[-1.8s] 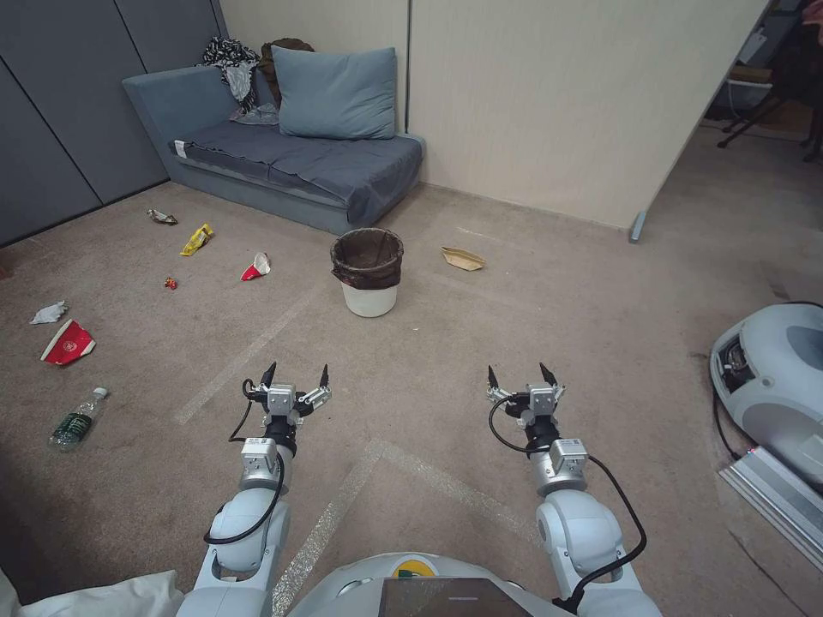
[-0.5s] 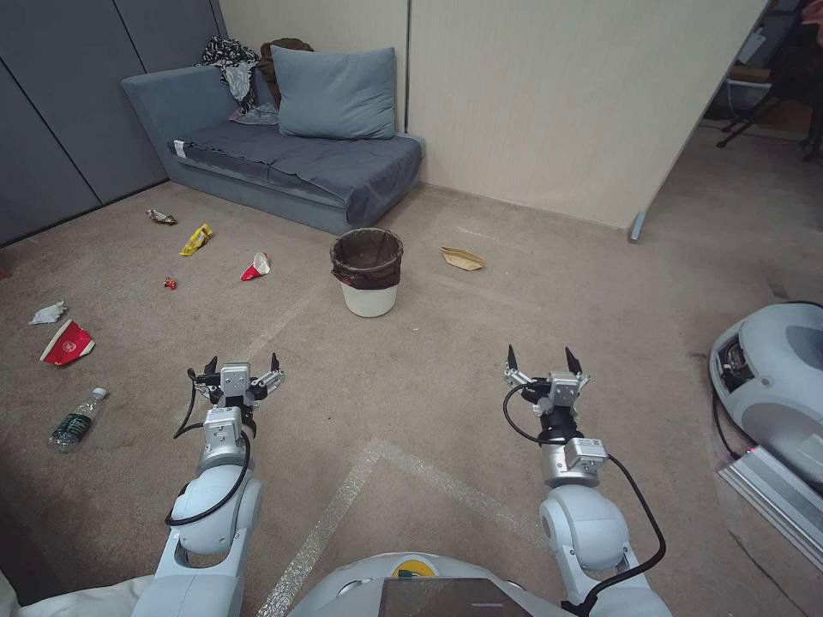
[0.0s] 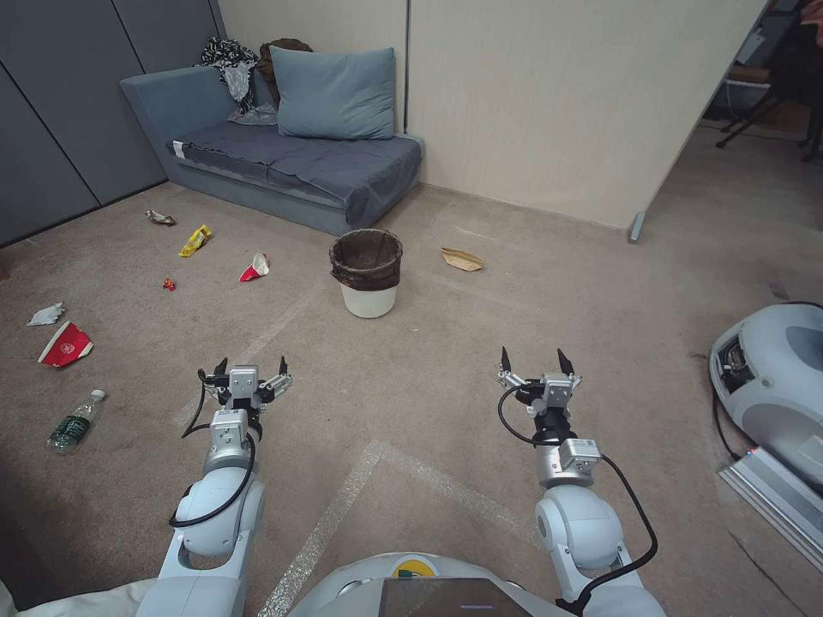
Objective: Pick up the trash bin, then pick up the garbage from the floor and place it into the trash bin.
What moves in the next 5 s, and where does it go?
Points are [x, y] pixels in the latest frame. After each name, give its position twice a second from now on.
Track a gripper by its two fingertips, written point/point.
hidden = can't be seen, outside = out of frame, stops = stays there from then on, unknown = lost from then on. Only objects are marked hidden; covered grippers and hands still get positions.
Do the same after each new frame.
white trash bin with dark liner: [366, 273] [364, 294] [358, 347] [351, 393] [346, 431] stops
brown paper bag: [463, 260] [467, 276] [478, 316] [485, 348] [490, 374] stops
crushed red paper cup: [256, 269] [247, 287] [226, 329] [208, 363] [194, 391] stops
robot's left gripper: [229, 357]/[285, 355] [236, 357]/[292, 356] [255, 356]/[308, 357] [263, 357]/[316, 359] [263, 388]/[318, 385] [251, 428]/[309, 421] [278, 401]/[329, 396] [285, 407]/[332, 401] [284, 422]/[322, 415] [299, 422]/[312, 419] [304, 425]/[307, 425]

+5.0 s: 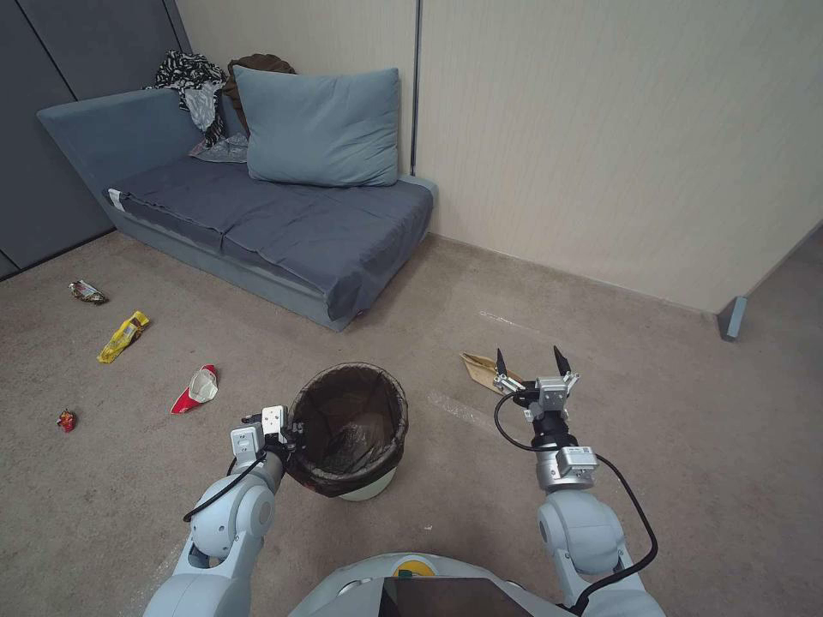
white trash bin with dark liner: [347, 431] [347, 421] [352, 402] [357, 394] [360, 404] [359, 409] [358, 413] [359, 416] [363, 416] stops
brown paper bag: [492, 374] [491, 374] [490, 374] [490, 374] [489, 376] [500, 410] [505, 430] stops
crushed red paper cup: [197, 391] [195, 391] [194, 391] [194, 391] [192, 394] [174, 431] [162, 453] stops
robot's left gripper: [304, 425]/[307, 425] [297, 412]/[299, 412] [303, 364]/[304, 364] [306, 361]/[307, 361] [309, 376]/[310, 376] [309, 379]/[311, 379] [307, 386]/[309, 386] [308, 389]/[310, 389] [313, 387]/[314, 387] stops
robot's right gripper: [553, 348]/[499, 350] [554, 345]/[500, 345] [555, 346]/[502, 346] [557, 348]/[503, 348] [557, 349]/[503, 348] [555, 350]/[502, 349] [553, 352]/[500, 356] [542, 377]/[497, 393] [524, 393]/[491, 423] [533, 400]/[507, 431] [523, 394]/[500, 424]

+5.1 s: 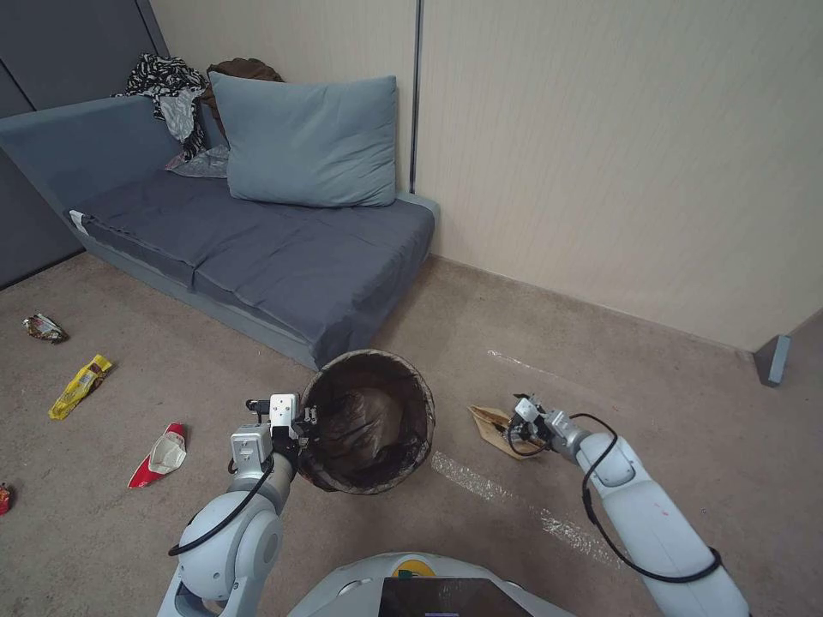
brown paper bag: [505, 432] [503, 434] [502, 434] [503, 412] [476, 369] [427, 375] [383, 395] [375, 413] [366, 426] [366, 429] [365, 437]
robot's left gripper: [315, 393]/[317, 393] [316, 394]/[317, 394] [316, 393]/[317, 393] [316, 393]/[317, 393] [317, 396]/[318, 396] [319, 397]/[321, 397] [327, 399]/[328, 399] [332, 397]/[334, 397] [332, 397]/[334, 397] [328, 398]/[329, 398] [327, 404]/[328, 404]
robot's right gripper: [516, 395]/[494, 423] [497, 423]/[487, 435] [495, 439]/[495, 439] [499, 424]/[499, 424] [481, 368]/[480, 368] [453, 358]/[453, 358] [397, 383]/[397, 383] [376, 411]/[371, 420] [383, 399]/[360, 437] [434, 346]/[394, 388] [462, 325]/[417, 361]

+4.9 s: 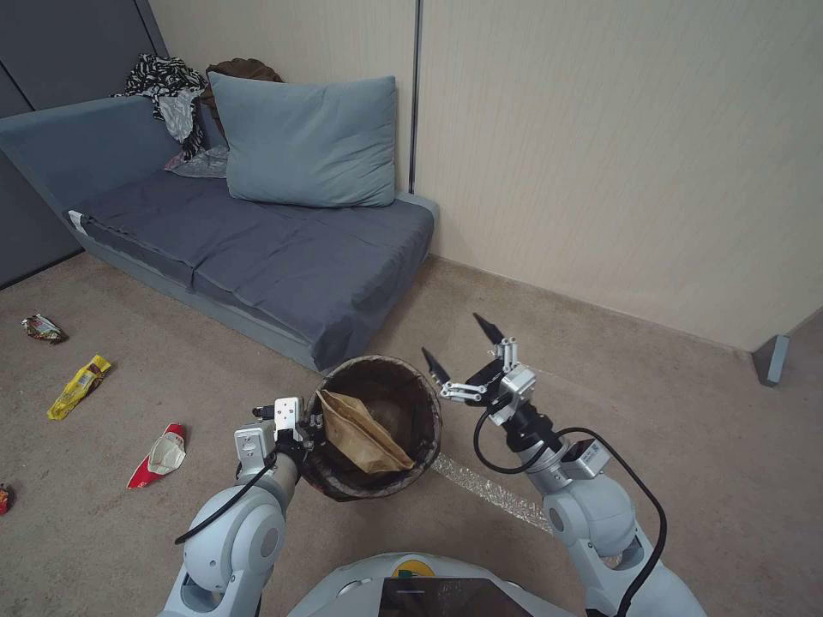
white trash bin with dark liner: [372, 428] [369, 440] [363, 451] [357, 441] [352, 431] [354, 431] [356, 432] [354, 430] stops
brown paper bag: [363, 433] [377, 450] [364, 460] [356, 448] [348, 436] [351, 436] [353, 437] [353, 434] stops
crushed red paper cup: [161, 456] [161, 456] [161, 456] [161, 456] [161, 456] [185, 438] [218, 416] [287, 382] [350, 366] [408, 359] [456, 365]
robot's left gripper: [327, 404]/[329, 404] [321, 405]/[322, 404] [321, 425]/[323, 425] [303, 419]/[304, 419] [301, 406]/[302, 406] stops
robot's right gripper: [460, 326]/[415, 363] [482, 315]/[434, 346] [526, 331]/[473, 347] [528, 354]/[477, 361] [528, 356]/[477, 361] [528, 353]/[477, 358] [529, 350]/[477, 354] stops

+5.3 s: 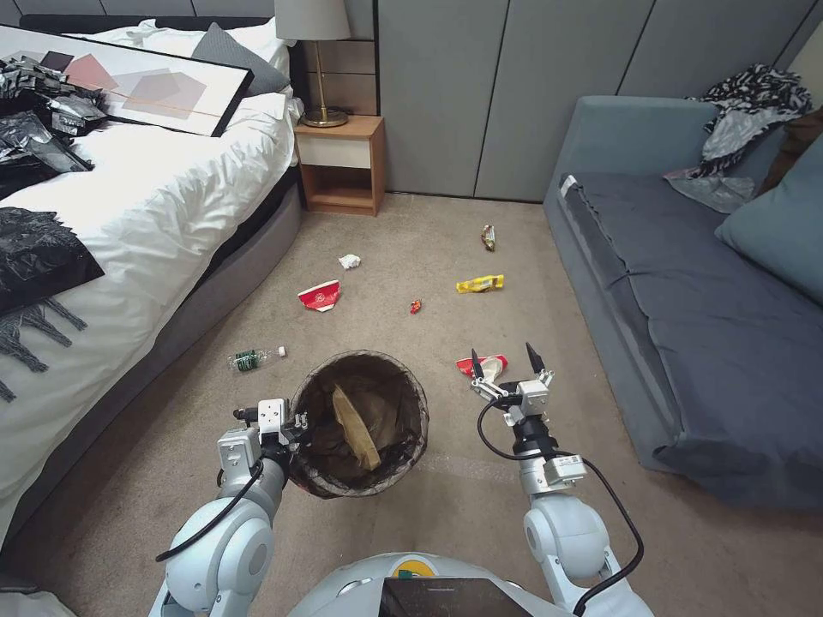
crushed red paper cup: [485, 369] [486, 373] [490, 398] [497, 438] [503, 465] stops
robot's right gripper: [525, 345]/[474, 351] [527, 344]/[476, 350] [529, 344]/[477, 349] [528, 344]/[476, 350] [534, 340]/[481, 351] [526, 372]/[493, 407] [527, 401]/[507, 442] [512, 391]/[501, 433] [520, 407]/[517, 451] [513, 417]/[511, 463] [494, 419]/[492, 463]

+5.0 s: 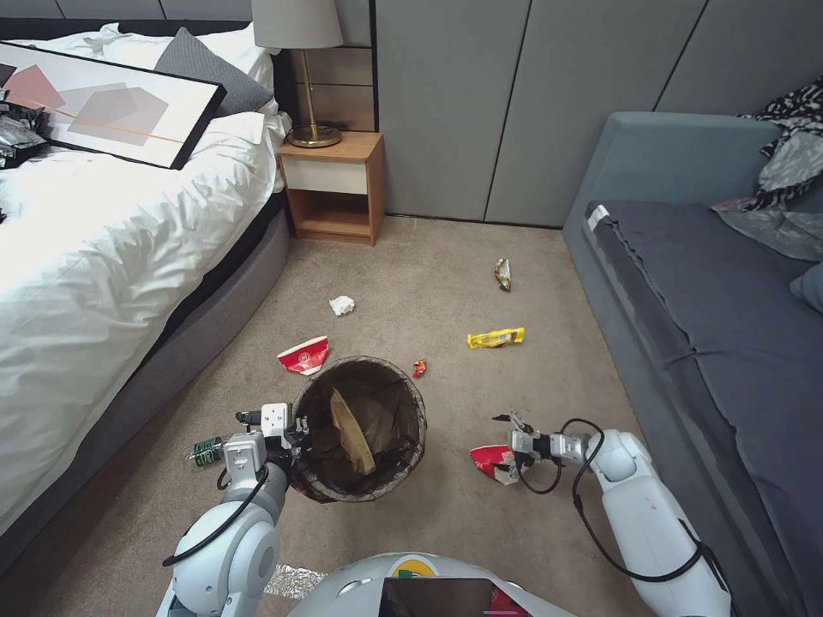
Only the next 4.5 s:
crushed red paper cup: [503, 463] [503, 463] [503, 461] [504, 459] [500, 458] [500, 458] [502, 459] [508, 455] [508, 454] [491, 421]
robot's right gripper: [494, 419]/[492, 463] [486, 427]/[484, 471] [500, 438]/[500, 483] [501, 441]/[501, 485] [499, 443]/[498, 486] [502, 448]/[500, 487] [505, 451]/[504, 484] [509, 457]/[508, 470] [508, 461]/[507, 464] [494, 430]/[494, 430]

